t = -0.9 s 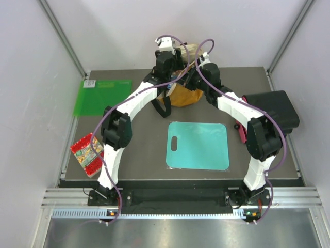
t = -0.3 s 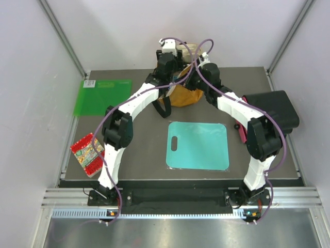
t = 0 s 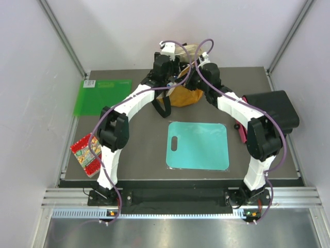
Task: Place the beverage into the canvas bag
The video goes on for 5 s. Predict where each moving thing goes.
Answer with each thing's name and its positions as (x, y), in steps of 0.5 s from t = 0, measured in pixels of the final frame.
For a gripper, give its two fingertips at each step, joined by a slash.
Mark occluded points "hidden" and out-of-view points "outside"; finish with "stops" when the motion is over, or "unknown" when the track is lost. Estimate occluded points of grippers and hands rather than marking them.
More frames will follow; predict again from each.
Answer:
orange canvas bag: (181, 76) (181, 76) (180, 76) (180, 76) (179, 78) (177, 78) (179, 77) (179, 72) (180, 74) (176, 75) (172, 77)
silver and blue beverage can: (174, 78) (174, 78) (174, 80) (173, 80) (172, 81) (170, 79) (169, 78) (169, 70) (170, 70) (165, 71) (162, 73)
dark cola bottle with red label: hidden hidden hidden hidden (183, 66) (178, 67) (178, 67) (181, 62) (181, 64) (178, 64) (175, 65)
clear glass bottle: hidden hidden hidden hidden (162, 90) (159, 91) (161, 89) (162, 77) (163, 77) (160, 82) (156, 85)
robot's left gripper: (163, 63)/(176, 65) (166, 64)/(178, 66) (168, 63)/(183, 65) (170, 62)/(185, 64) (165, 65)/(180, 67) (138, 77)/(153, 75) (146, 96)/(153, 95) (156, 69)/(156, 69) (158, 73)/(158, 73) (151, 74)/(153, 73) (143, 66)/(154, 63)
robot's right gripper: (175, 81)/(175, 81) (175, 81)/(175, 81) (176, 81)/(176, 81) (177, 81)/(178, 81) (178, 82)/(178, 82) (179, 82)/(179, 82) (180, 81)/(180, 81) (180, 64)/(180, 64) (183, 73)/(183, 73) (190, 57)/(193, 59) (189, 62)/(198, 66)

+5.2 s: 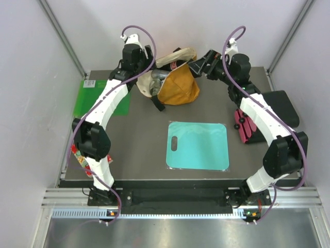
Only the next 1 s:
robot's left gripper: (141, 65)/(154, 62) (138, 74)/(155, 73) (134, 97)/(150, 98)
robot's right gripper: (190, 64)/(202, 68) (198, 76)/(213, 78) (210, 92)/(226, 93)

